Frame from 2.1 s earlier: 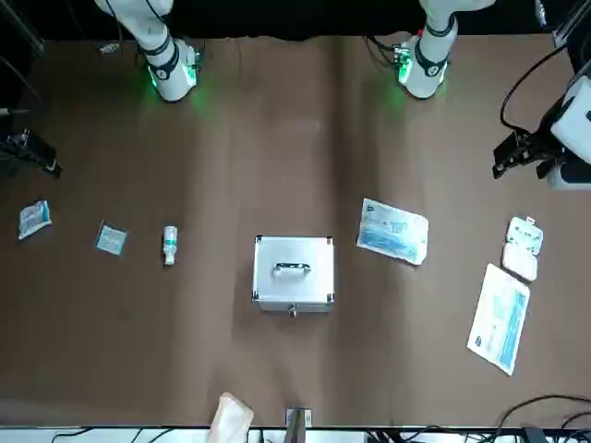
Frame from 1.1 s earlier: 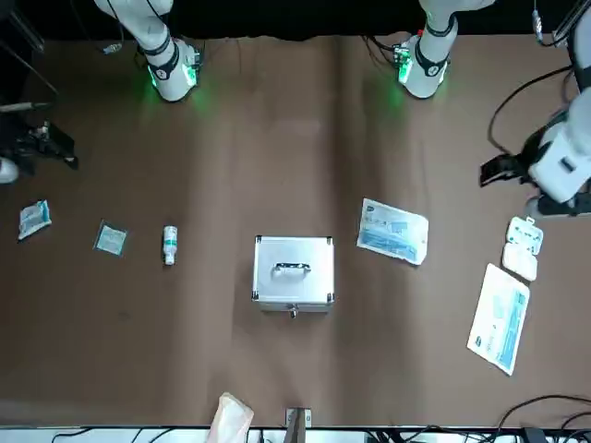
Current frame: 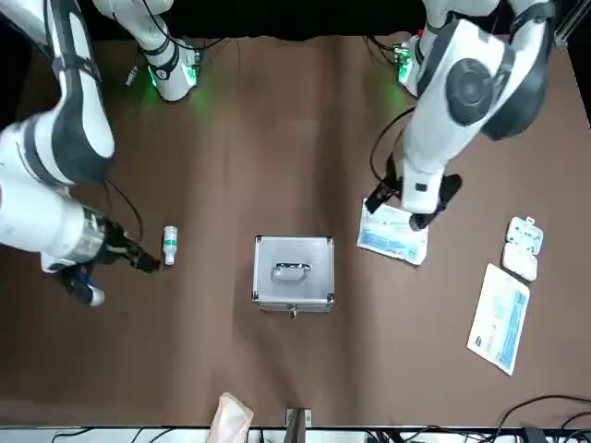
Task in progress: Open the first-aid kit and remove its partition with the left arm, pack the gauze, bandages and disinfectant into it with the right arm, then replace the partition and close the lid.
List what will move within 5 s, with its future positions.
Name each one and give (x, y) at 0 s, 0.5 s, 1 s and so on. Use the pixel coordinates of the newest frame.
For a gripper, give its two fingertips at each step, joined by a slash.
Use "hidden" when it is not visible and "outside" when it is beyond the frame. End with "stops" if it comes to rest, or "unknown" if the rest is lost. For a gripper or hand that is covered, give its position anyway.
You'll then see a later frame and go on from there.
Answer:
left gripper: (161, 263)/(155, 272) (195, 292)/(186, 303) (223, 306)/(216, 320) (241, 295)/(242, 315) (257, 293)/(261, 309) stops
right gripper: (366, 205)/(370, 213) (343, 226)/(350, 233) (325, 244)/(333, 249) (313, 257)/(321, 260) (303, 269)/(312, 271) (297, 274)/(305, 276) (295, 275)/(303, 276) (294, 278)/(302, 279) (293, 277)/(302, 278) (293, 273)/(301, 274) (293, 271)/(301, 272)

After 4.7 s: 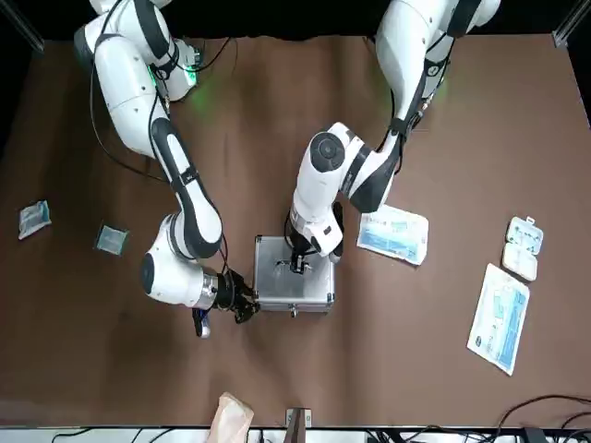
right gripper: (293, 271)/(301, 272) (294, 270)/(301, 271) (294, 266)/(301, 267) (294, 261)/(301, 262) (294, 255)/(301, 256) (293, 246)/(300, 247) (292, 238)/(299, 239) (290, 234)/(298, 235) (289, 230)/(296, 231) stops

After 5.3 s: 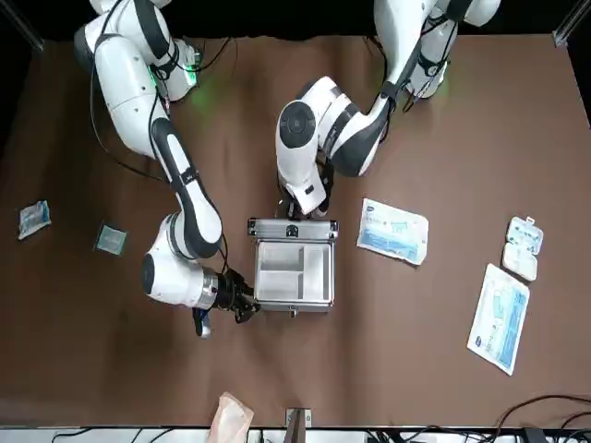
silver first-aid case: (294, 265) (294, 261) (294, 260) (294, 255) stops
left gripper: (257, 294)/(260, 309) (257, 294)/(260, 309) (257, 294)/(260, 309) (257, 294)/(260, 309) (257, 294)/(260, 309) (255, 293)/(260, 309) (245, 293)/(249, 311) (232, 294)/(236, 314) (198, 290)/(203, 309) (161, 282)/(161, 294) (134, 272)/(131, 279)
right gripper: (288, 225)/(295, 226) (286, 218)/(294, 219) (286, 213)/(294, 214) (285, 195)/(292, 196) (285, 175)/(292, 176) (293, 168)/(299, 170) (297, 182)/(303, 184) (299, 200)/(306, 204) (299, 221)/(306, 225) (300, 233)/(307, 236) (301, 244)/(307, 247)

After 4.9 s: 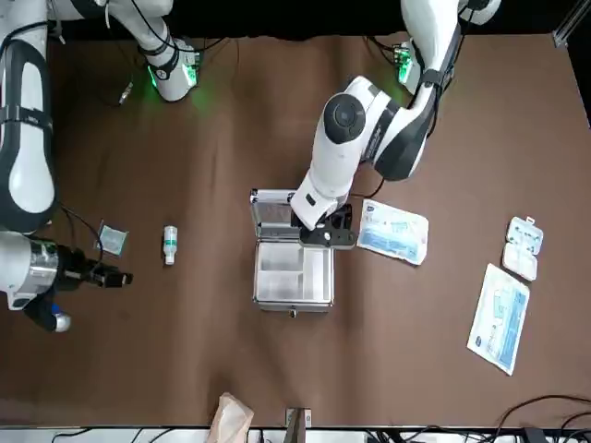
left gripper: (133, 275)/(130, 282) (135, 262)/(133, 269) (137, 249)/(136, 256) (149, 242)/(148, 249) (163, 236)/(162, 242) (174, 231)/(173, 237) (176, 233)/(176, 239) stops
right gripper: (301, 242)/(307, 245) (299, 250)/(307, 252) (298, 257)/(306, 260) (297, 261)/(306, 264) stops

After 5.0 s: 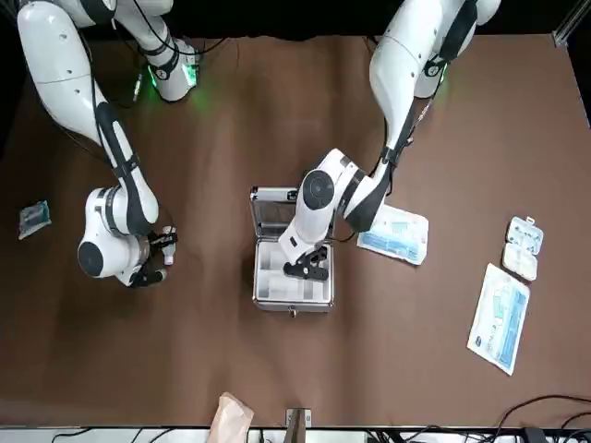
white partition tray: (294, 272) (294, 272) (294, 271) (292, 264) (297, 260) (322, 260) (370, 267) (426, 284) (431, 314) (412, 324) (399, 316)
small white disinfectant bottle: (169, 245) (169, 245) (169, 245) (168, 245) (167, 250) (172, 256) (183, 269) (199, 271) (220, 268) (243, 278) (267, 279)
left gripper: (177, 235)/(177, 241) (177, 235)/(177, 241) (177, 235)/(177, 241) (177, 236)/(177, 242) (176, 240)/(176, 246) (181, 247)/(181, 253) (194, 259)/(192, 267) (211, 262)/(208, 271) (231, 257)/(228, 266) (255, 264)/(251, 274) (280, 264)/(277, 274)
right gripper: (298, 266)/(303, 267) (298, 266)/(303, 267) (298, 265)/(303, 266) (298, 257)/(302, 258) (304, 251)/(308, 252) (327, 247)/(332, 248) (373, 250)/(378, 251) (427, 265)/(431, 266) (432, 295)/(436, 296) (414, 308)/(418, 309) (402, 304)/(407, 305)

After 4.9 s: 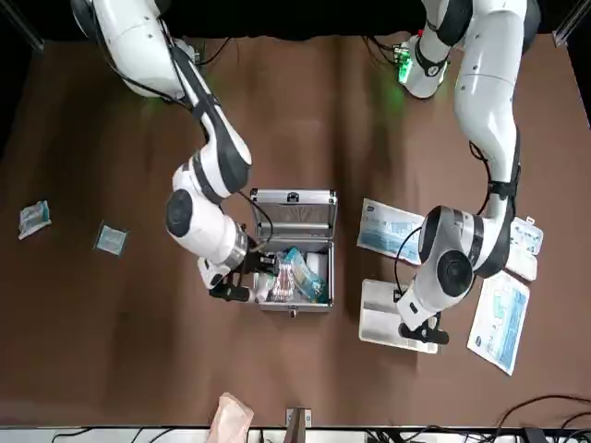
left gripper: (280, 265)/(277, 274) (282, 262)/(280, 272) (282, 261)/(280, 271) (285, 263)/(283, 273) (282, 269)/(280, 278) (233, 267)/(230, 277) (184, 266)/(180, 276) (138, 259)/(135, 269) (93, 252)/(90, 261) (111, 249)/(108, 258) (128, 246)/(125, 255)
right gripper: (403, 305)/(407, 305) (395, 303)/(403, 305) (399, 303)/(406, 307) (420, 285)/(426, 293) (440, 246)/(446, 256) (458, 225)/(463, 234) (476, 203)/(480, 213) (487, 201)/(490, 211) (496, 201)/(500, 211) (497, 210)/(501, 221) (492, 209)/(497, 219)

